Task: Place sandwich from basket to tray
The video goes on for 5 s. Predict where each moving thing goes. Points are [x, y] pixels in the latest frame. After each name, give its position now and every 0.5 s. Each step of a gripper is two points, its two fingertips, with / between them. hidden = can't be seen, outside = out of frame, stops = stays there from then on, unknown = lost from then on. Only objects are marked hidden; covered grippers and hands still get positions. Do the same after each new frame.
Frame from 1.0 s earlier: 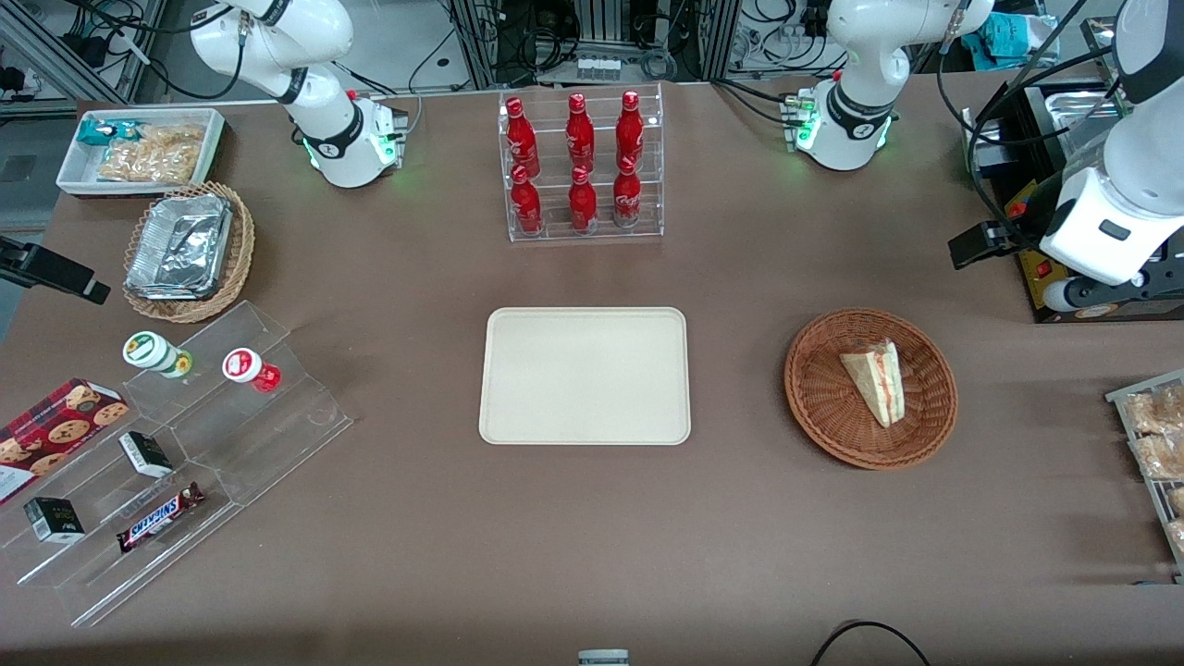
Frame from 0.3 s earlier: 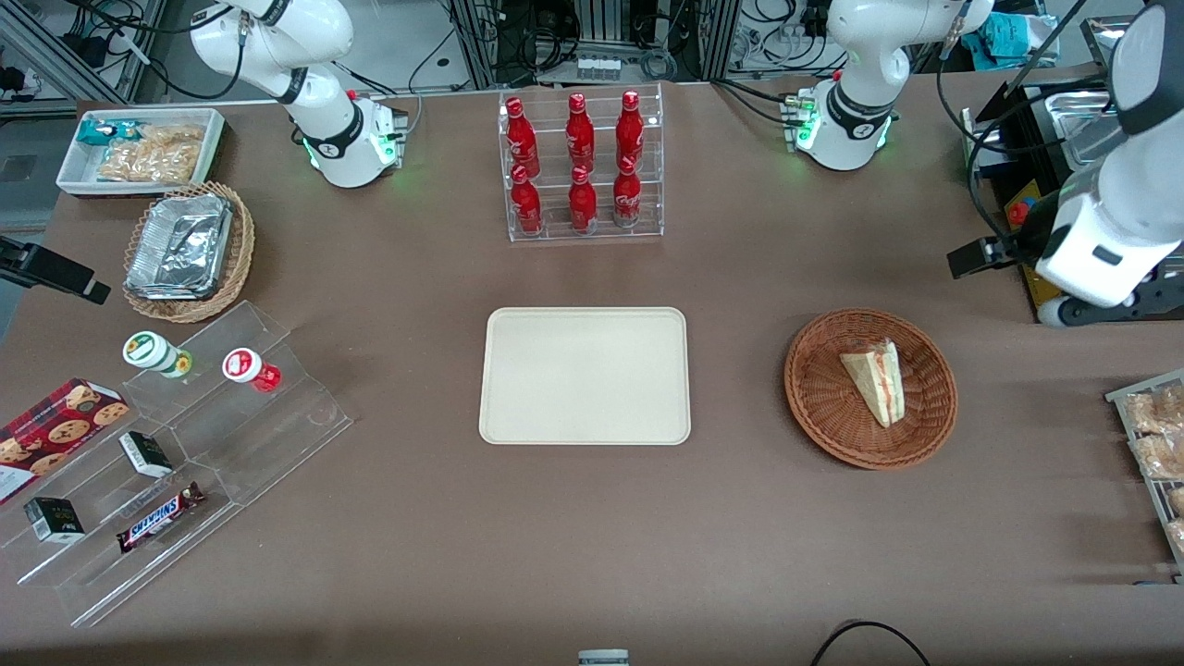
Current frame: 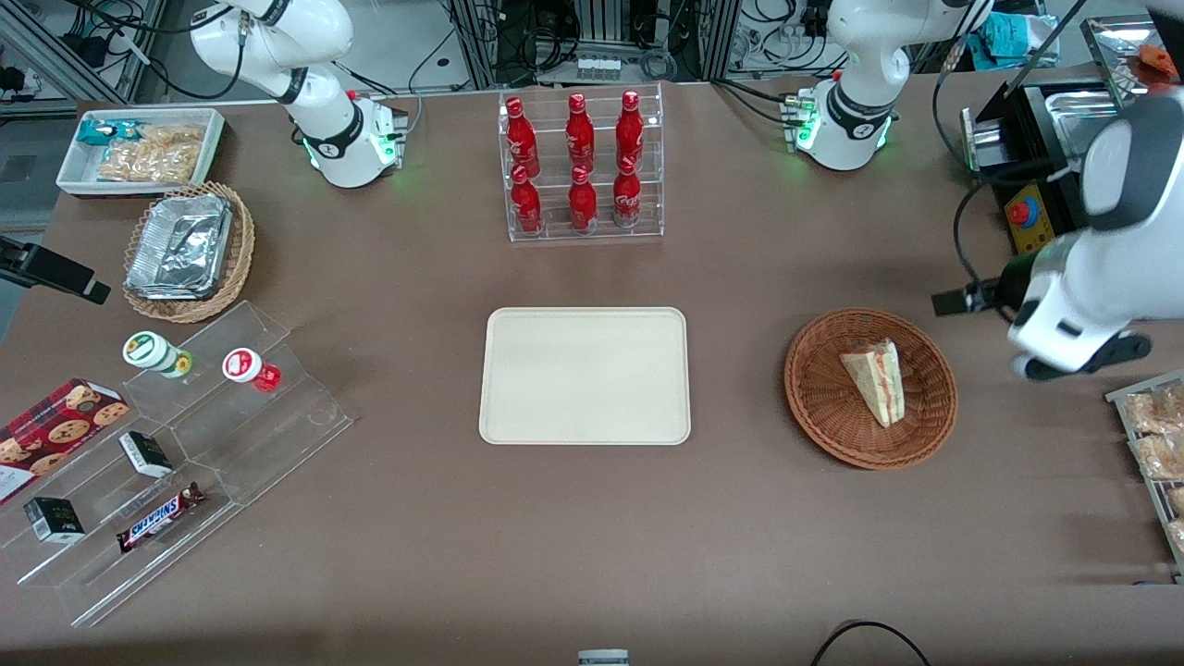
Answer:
wrapped triangular sandwich: [875, 381] [875, 381] [875, 381] [875, 381] [873, 383] [870, 385] hidden [625, 355] [608, 362] [600, 361] hidden
gripper: [939, 305]/[1004, 288] [888, 371]/[937, 344] [872, 375]/[915, 347] [860, 388]/[901, 361] [857, 387]/[883, 370] [867, 391]/[875, 386] [762, 367]/[772, 365] [630, 334]/[639, 332] [599, 350]/[612, 347] [588, 349]/[612, 344] [577, 368]/[625, 355]

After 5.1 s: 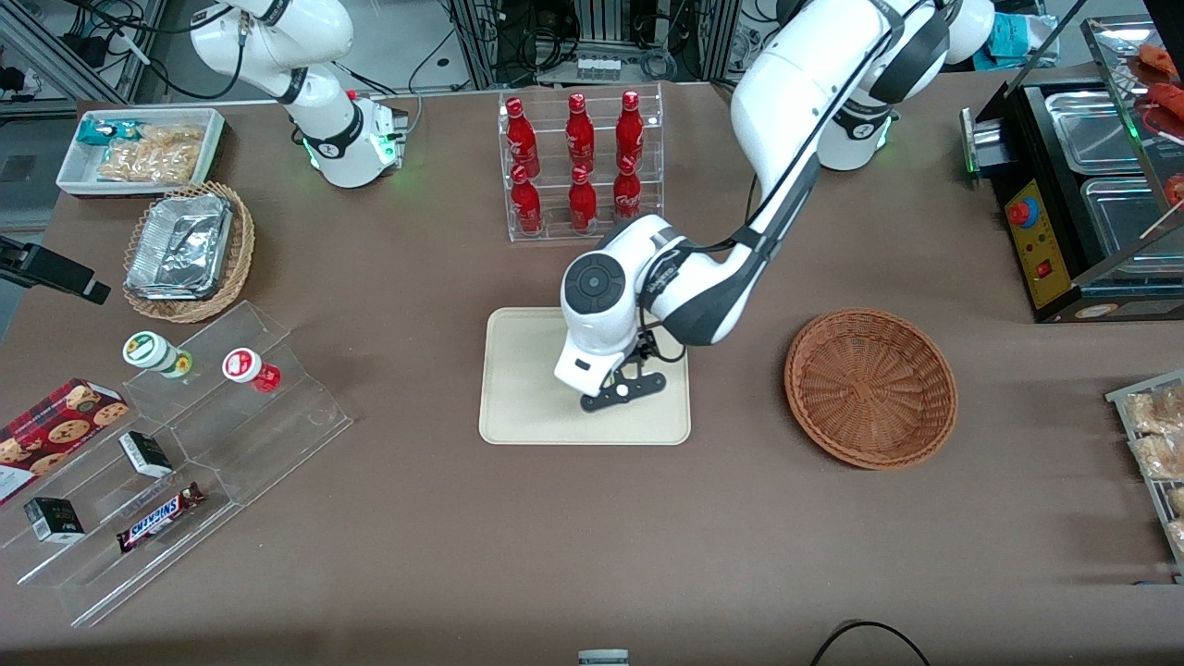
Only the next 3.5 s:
gripper: [588, 378]/[638, 362] [700, 385]/[754, 359] [901, 345]/[970, 324] [1021, 269]/[1101, 254] [968, 248]/[1044, 234] [954, 262]/[1029, 244] [959, 264]/[1034, 245] [992, 248]/[1065, 226]

